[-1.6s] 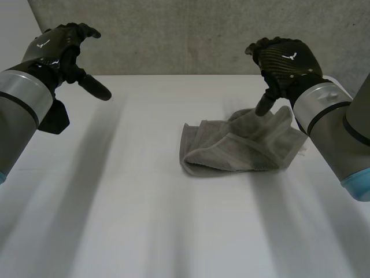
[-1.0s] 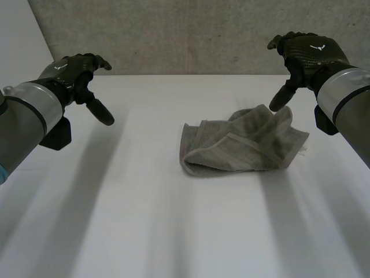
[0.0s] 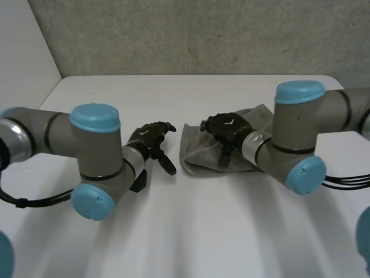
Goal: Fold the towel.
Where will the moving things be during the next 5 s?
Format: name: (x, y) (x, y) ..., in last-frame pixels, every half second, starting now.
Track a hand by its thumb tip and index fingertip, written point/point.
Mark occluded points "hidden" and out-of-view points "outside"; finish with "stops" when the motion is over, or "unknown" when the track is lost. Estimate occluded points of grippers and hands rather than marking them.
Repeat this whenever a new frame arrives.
gray towel: (243, 142) (245, 147) (247, 151) (249, 156) (225, 115) (202, 74) (185, 87) (177, 162) stops
left robot hand: (174, 173)/(175, 130) (185, 172)/(186, 129) (196, 171)/(196, 128) (207, 170)/(207, 127) outside outside outside (151, 204)/(166, 169) (127, 213)/(137, 177) (117, 221)/(128, 185) (121, 218)/(132, 186)
right robot hand: (223, 166)/(202, 129) (232, 161)/(214, 129) (242, 156)/(225, 130) (251, 151)/(237, 130) outside outside outside (267, 184)/(244, 149) (259, 194)/(237, 157) (244, 198)/(222, 167) (241, 189)/(225, 170)

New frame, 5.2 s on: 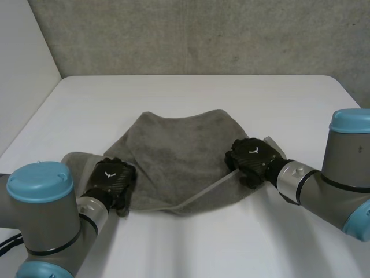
gray towel: (175, 164) (179, 156) (181, 156) (184, 154) (179, 109) (179, 87) (188, 116) (195, 139) (196, 139) (197, 140) (200, 134)
left robot hand: (123, 214)/(133, 185) (124, 206)/(132, 183) (117, 198)/(126, 178) (100, 180)/(108, 165) (84, 109)/(92, 97) (80, 81)/(88, 69) (90, 130)/(98, 118) (96, 170)/(105, 157) (90, 171)/(99, 158) (78, 153)/(85, 142) (64, 123)/(70, 112)
right robot hand: (243, 182)/(231, 169) (262, 159)/(249, 144) (267, 161)/(255, 149) (273, 162)/(261, 152) (279, 109)/(267, 93) (281, 87)/(270, 70) (280, 134)/(270, 121) (281, 172)/(273, 162) (294, 176)/(286, 166) (317, 157)/(309, 148) (341, 120)/(333, 111)

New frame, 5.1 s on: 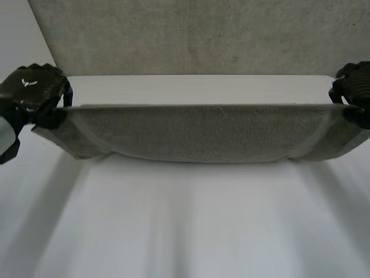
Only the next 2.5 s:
gray towel: (200, 133) (194, 49) (208, 126) (211, 159) (211, 161) (211, 158)
left robot hand: (61, 118)/(68, 107) (49, 6)/(54, 1) (69, 114)/(75, 105) (91, 143)/(99, 133) (105, 147)/(113, 136) (109, 141)/(117, 130)
right robot hand: (345, 114)/(338, 104) (347, 3)/(340, 0) (355, 93)/(347, 84) (324, 127)/(314, 116) (305, 135)/(292, 121) (301, 136)/(289, 120)

